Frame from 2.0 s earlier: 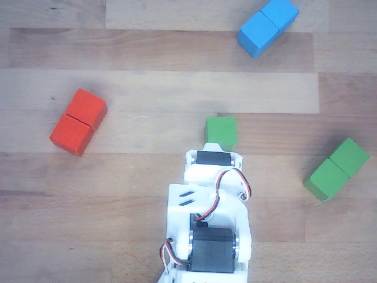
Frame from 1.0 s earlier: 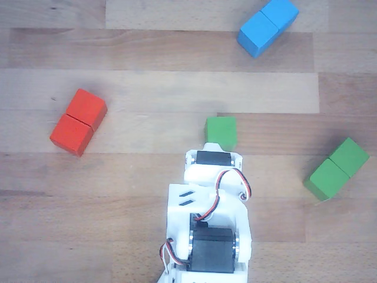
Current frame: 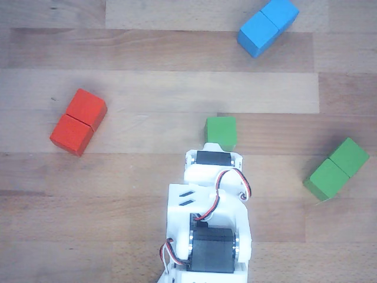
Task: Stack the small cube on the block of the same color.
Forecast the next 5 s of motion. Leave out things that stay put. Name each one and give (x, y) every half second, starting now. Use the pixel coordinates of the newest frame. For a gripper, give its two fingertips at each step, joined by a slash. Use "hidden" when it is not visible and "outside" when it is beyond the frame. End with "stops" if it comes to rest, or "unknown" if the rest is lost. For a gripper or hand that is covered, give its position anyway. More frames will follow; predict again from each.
small green cube: (221, 133) hidden hidden hidden hidden hidden hidden hidden hidden hidden (333, 140)
white robot gripper: (212, 144)/(212, 149) (214, 133)/(214, 140) (217, 121)/(216, 130) (217, 122)/(216, 144) (217, 115)/(216, 150) (220, 111)/(217, 150) (223, 107)/(220, 149) (224, 120)/(221, 147) (269, 124)/(262, 149) (314, 128)/(302, 150) (344, 133)/(329, 153)

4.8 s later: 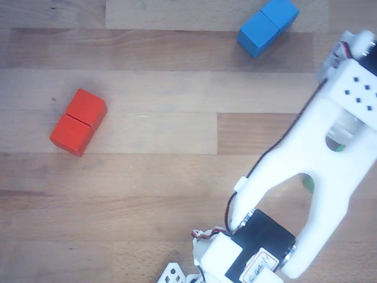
small green cube: (333, 140) hidden hidden hidden hidden hidden hidden hidden hidden hidden (344, 157)
white robot gripper: (340, 130)/(326, 151) (349, 137)/(333, 156) (358, 144)/(340, 162) (365, 151)/(345, 167) (359, 150)/(339, 167) (353, 149)/(335, 167) (354, 148)/(334, 168) (360, 143)/(332, 170) (361, 141)/(331, 171) (347, 126)/(321, 159) (280, 88)/(269, 127)

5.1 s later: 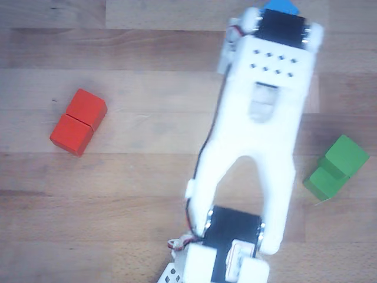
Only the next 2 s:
white robot gripper: (264, 79)/(256, 120) (209, 112)/(208, 137) (209, 144)/(209, 152) (212, 142)/(212, 147) (212, 144)/(212, 149)

